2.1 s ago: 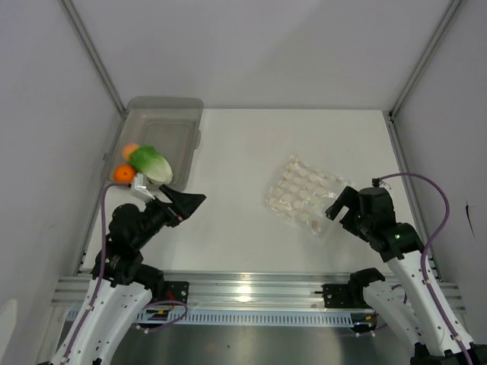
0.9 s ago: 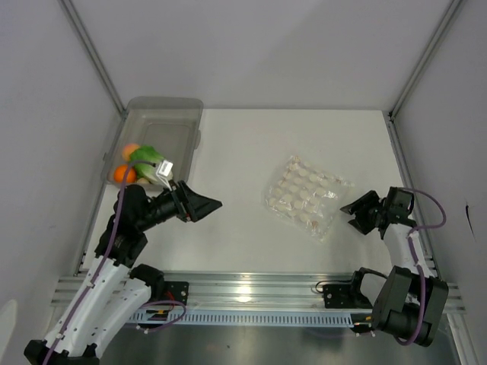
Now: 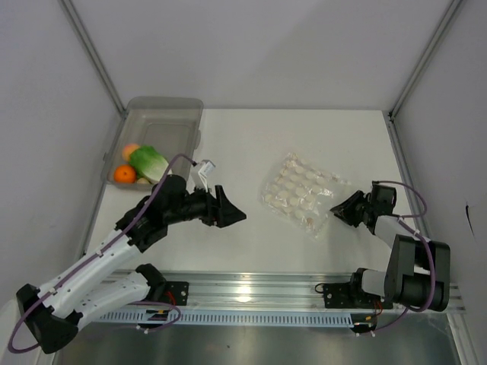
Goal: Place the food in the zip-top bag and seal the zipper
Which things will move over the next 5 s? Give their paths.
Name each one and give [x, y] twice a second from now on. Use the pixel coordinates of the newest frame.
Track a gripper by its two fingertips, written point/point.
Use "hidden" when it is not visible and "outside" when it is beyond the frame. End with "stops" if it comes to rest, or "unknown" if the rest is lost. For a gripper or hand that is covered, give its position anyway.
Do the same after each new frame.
clear dotted zip-top bag: [303, 194] [295, 186] [295, 186] [295, 186] [295, 186] [293, 183] [285, 180] [280, 201] [274, 200] stops
robot's left gripper: [233, 212]/[246, 215] [254, 206]/[269, 213] [262, 202]/[278, 210] [256, 209]/[271, 218] [255, 212]/[270, 220] [254, 213]/[270, 222] [264, 210]/[281, 221] [266, 205]/[283, 216] [268, 208]/[286, 219] [268, 213]/[283, 222] [273, 217]/[273, 217]
robot's right gripper: [332, 209]/[334, 212] [319, 200]/[319, 200] [321, 194]/[328, 201] [321, 205]/[324, 209] [319, 203]/[321, 206] [315, 202]/[315, 202] [298, 178]/[298, 178] [292, 207]/[292, 207] [289, 207]/[289, 207] [288, 207]/[288, 207] [282, 201]/[294, 209]

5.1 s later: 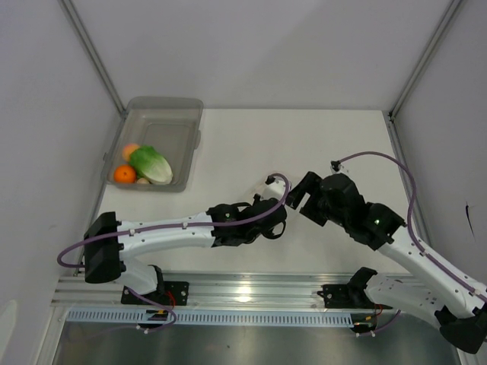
clear dotted zip-top bag: [275, 201] [287, 197] [295, 196] [304, 197] [312, 197] [311, 198] [309, 200] [314, 204] [315, 208] [312, 209] [309, 208]
robot's left gripper: [272, 217]/[272, 217] [276, 212]/[276, 212] [279, 214]/[279, 214] [283, 210]/[283, 210] [293, 208]/[302, 211] [296, 206]/[306, 209] [287, 201]/[287, 201] [287, 208]/[290, 208] [269, 204]/[290, 205] [220, 181]/[245, 179] [158, 172]/[179, 156]
robot's right gripper: [282, 198]/[300, 209] [293, 202]/[312, 215] [295, 200]/[307, 209] [303, 201]/[303, 201] [316, 189]/[316, 189] [315, 201]/[315, 201] [320, 197]/[320, 197] [320, 197]/[320, 197] [312, 196]/[312, 196] [303, 196]/[303, 196] [297, 196]/[297, 196]

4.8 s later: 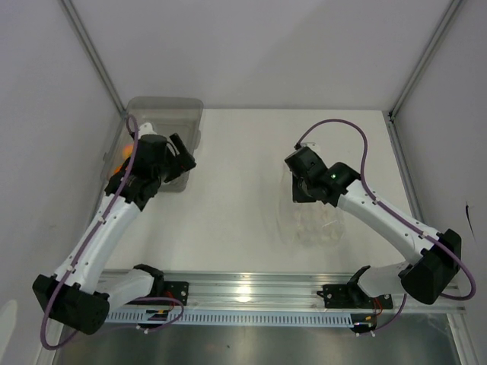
clear dotted zip-top bag: [310, 208] [307, 207] [308, 205] [310, 204] [310, 204] [308, 205] [313, 202] [303, 203] [298, 206] [291, 206] [294, 205]
green and white lettuce head: [151, 165] [151, 165] [151, 165] [152, 165] [155, 167] [157, 168] [170, 142] [234, 157] [264, 160] [273, 156] [272, 161]
robot's left gripper: [169, 171]/[193, 158] [145, 174]/[163, 155] [137, 172]/[153, 154] [137, 171]/[152, 153] [142, 171]/[155, 158] [148, 166]/[153, 160] [159, 140]/[163, 136] [222, 151]/[230, 150] [253, 156]/[261, 156] [263, 153]/[270, 154] [265, 156]/[273, 157]
robot's right gripper: [299, 196]/[299, 196] [295, 195]/[295, 195] [296, 192]/[296, 192] [297, 192]/[297, 192] [296, 193]/[296, 193] [295, 193]/[295, 193] [301, 189]/[301, 189] [294, 188]/[294, 188] [287, 191]/[287, 191] [283, 191]/[283, 191] [288, 187]/[288, 187]

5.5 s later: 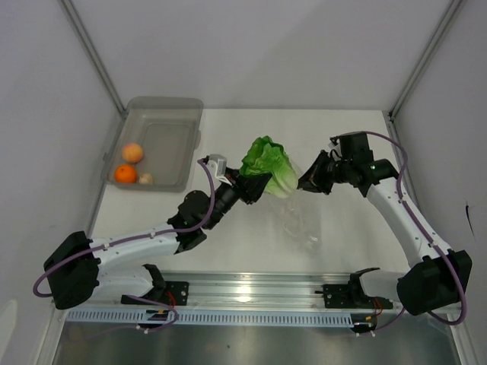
clear dotted zip-top bag: [297, 204] [307, 198] [310, 196] [308, 194] [300, 190] [305, 187] [309, 186] [310, 192] [314, 200] [311, 208] [312, 210]
green and white lettuce head: [270, 167] [270, 177] [271, 188] [273, 197] [274, 181] [284, 192] [290, 191] [291, 194] [294, 197] [290, 202] [290, 204]
robot's left gripper: [262, 170]/[271, 174] [262, 180]/[269, 183] [264, 192]/[268, 195] [266, 203]/[269, 205] [268, 184]/[272, 184] [280, 199]/[284, 200] [287, 196]/[291, 197] [281, 196]/[285, 196] [283, 197]/[293, 198] [258, 194]/[283, 196] [246, 194]/[262, 194]
robot's right gripper: [293, 185]/[293, 185] [298, 180]/[298, 180] [301, 177]/[301, 177] [295, 180]/[295, 180] [293, 176]/[293, 176] [293, 177]/[293, 177] [293, 175]/[293, 175] [290, 178]/[290, 178] [291, 181]/[291, 181] [295, 185]/[295, 185] [296, 188]/[296, 188]

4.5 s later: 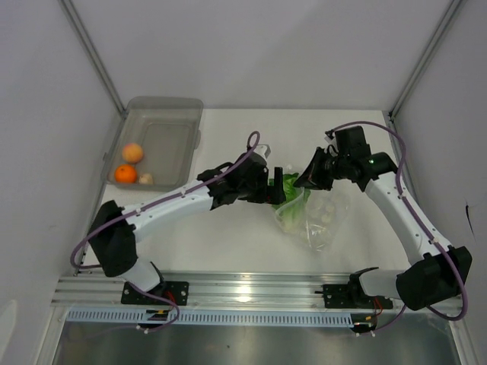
clear dotted zip-top bag: [310, 208] [312, 210] [312, 211] [311, 212] [298, 193] [298, 195] [308, 189] [306, 189] [308, 190] [289, 190] [280, 197]
green and white lettuce head: [290, 202] [290, 204] [290, 205] [291, 207] [300, 193] [296, 200] [307, 195] [303, 198] [309, 195] [290, 199] [281, 207]
robot's left gripper: [259, 195]/[284, 198] [246, 193]/[263, 193] [262, 204]/[272, 203] [272, 209]/[272, 209] [292, 188]/[292, 188] [284, 199]/[284, 199] [293, 198]/[293, 198] [297, 188]/[297, 188] [290, 185]/[290, 185] [293, 186]/[293, 186] [269, 203]/[269, 203]
robot's right gripper: [295, 184]/[295, 184] [296, 187]/[296, 187] [296, 190]/[296, 190] [298, 190]/[298, 190] [319, 178]/[319, 178] [325, 174]/[325, 174] [320, 180]/[320, 180] [322, 186]/[322, 186] [322, 174]/[322, 174] [302, 166]/[302, 166] [296, 185]/[296, 185]

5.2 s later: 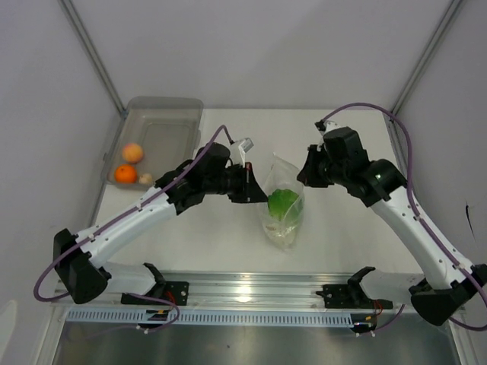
clear dotted zip-top bag: [282, 203] [286, 201] [295, 200] [306, 199] [298, 203] [294, 203] stops
green and white lettuce head: [283, 213] [285, 212] [296, 213] [312, 212] [298, 214] stops
robot's left gripper: [267, 199]/[267, 199] [281, 193]/[281, 193] [281, 191]/[281, 191] [285, 193]/[285, 193] [254, 185]/[275, 185] [168, 166]/[190, 155] [139, 173]/[156, 159] [139, 175]/[154, 161] [142, 180]/[154, 167] [141, 182]/[150, 172] [141, 183]/[148, 176]
robot's right gripper: [299, 177]/[299, 177] [307, 183]/[307, 183] [315, 182]/[315, 182] [316, 176]/[316, 176] [314, 178]/[314, 178] [309, 181]/[309, 181] [304, 184]/[304, 184] stops

